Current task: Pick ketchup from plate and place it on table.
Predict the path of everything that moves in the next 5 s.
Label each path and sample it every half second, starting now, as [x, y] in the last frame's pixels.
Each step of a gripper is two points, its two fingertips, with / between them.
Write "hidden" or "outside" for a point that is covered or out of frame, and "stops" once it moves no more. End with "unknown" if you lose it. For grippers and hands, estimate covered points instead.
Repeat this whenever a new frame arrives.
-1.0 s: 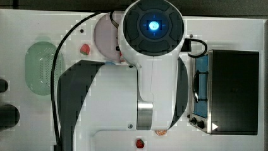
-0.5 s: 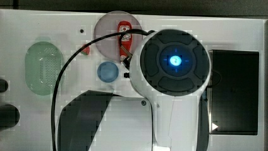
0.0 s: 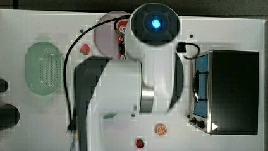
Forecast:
red ketchup bottle: [125, 41] [125, 41] [125, 41] hidden hidden hidden hidden [129, 40] hidden [159, 62] [151, 80]
gripper: [150, 72]/[129, 54] [143, 66]/[124, 58] [138, 59]/[119, 54] [135, 44]/[118, 41] [135, 47]/[119, 45] [134, 43]/[120, 41] [134, 40]/[123, 38] [138, 44]/[125, 42] [151, 37]/[135, 32] [167, 69]/[150, 62] [156, 92]/[143, 87]

